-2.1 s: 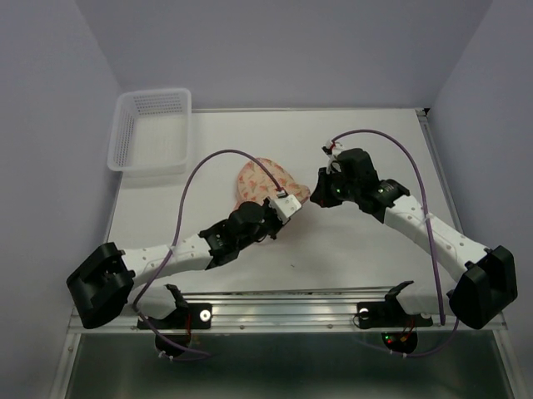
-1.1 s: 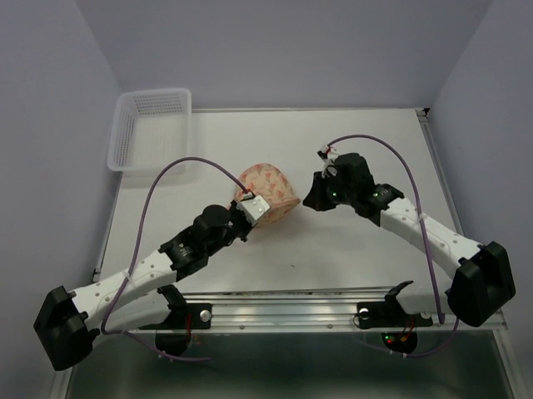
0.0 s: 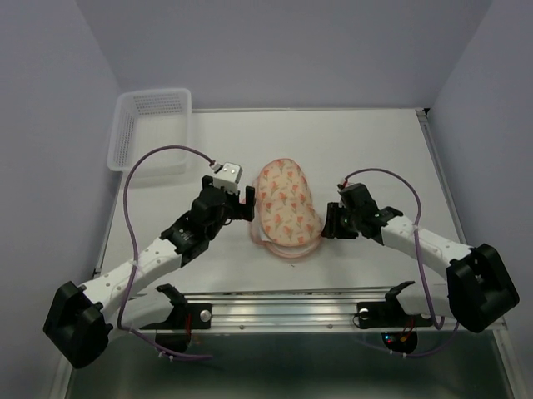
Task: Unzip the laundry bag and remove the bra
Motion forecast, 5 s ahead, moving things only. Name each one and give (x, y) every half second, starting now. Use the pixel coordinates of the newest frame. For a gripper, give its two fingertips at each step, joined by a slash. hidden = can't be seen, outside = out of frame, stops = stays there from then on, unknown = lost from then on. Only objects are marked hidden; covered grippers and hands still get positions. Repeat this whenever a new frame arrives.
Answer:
pink floral laundry bag: (286, 209) (286, 209) (286, 209) (286, 209) (286, 209) (286, 210) (286, 213) (299, 214) (304, 215) stops
robot's left gripper: (227, 191)/(254, 198) (212, 191)/(239, 190) (193, 195)/(220, 192) (189, 197)/(216, 194) (189, 196)/(216, 193) (189, 196)/(216, 193) (191, 195)/(218, 193) (207, 196)/(232, 197) (246, 195)/(269, 197) (259, 198)/(281, 200) (261, 199)/(281, 201)
robot's right gripper: (322, 234)/(332, 235) (308, 198)/(333, 197) (258, 211)/(282, 203) (254, 205)/(272, 198) (265, 200)/(265, 200) (264, 187)/(264, 187) (315, 180)/(315, 180) (340, 197)/(347, 197) (339, 186)/(368, 189) (345, 200)/(373, 204) (343, 201)/(372, 206)

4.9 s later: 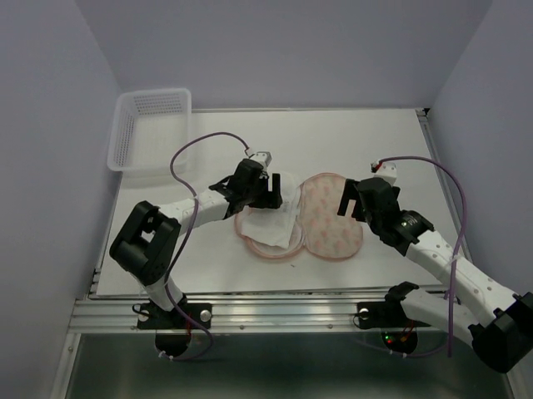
white bra: (273, 209) (273, 209) (270, 195) (256, 172) (211, 132) (168, 111) (160, 125) (159, 136) stops
robot's left gripper: (261, 199)/(282, 201) (269, 205)/(276, 206) (279, 183)/(279, 183) (274, 160)/(274, 160) (210, 105)/(210, 105) (166, 80)/(166, 80) (157, 99)/(157, 99) (156, 126)/(156, 126) (141, 136)/(162, 128) (150, 93)/(178, 87) (176, 167)/(204, 166)
robot's right gripper: (343, 201)/(372, 206) (344, 203)/(372, 208) (344, 203)/(372, 208) (344, 203)/(373, 207) (344, 202)/(373, 207) (342, 203)/(370, 208) (337, 207)/(364, 212) (332, 203)/(360, 208) (331, 203)/(359, 207) (338, 205)/(365, 212) (353, 218)/(372, 225)

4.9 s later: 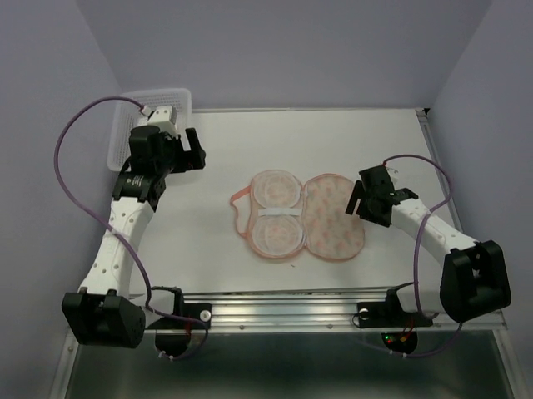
pink floral laundry bag: (305, 215) (305, 215) (306, 215) (315, 206) (320, 203) (316, 202) (311, 204) stops
robot's left gripper: (176, 156)/(205, 154) (173, 180)/(202, 180) (176, 180)/(204, 180) (178, 180)/(206, 180) (183, 179)/(210, 179) (186, 180)/(212, 181) (189, 182)/(214, 183) (190, 185)/(215, 185) (189, 185)/(214, 185) (167, 171)/(197, 170) (108, 165)/(148, 160)
robot's right gripper: (352, 212)/(375, 220) (357, 220)/(369, 224) (360, 222)/(364, 223) (368, 189)/(368, 189) (352, 175)/(352, 175) (324, 185)/(324, 185) (309, 193)/(309, 193) (287, 209)/(302, 210) (284, 202)/(308, 202) (369, 145)/(399, 154) (459, 134)/(499, 151)

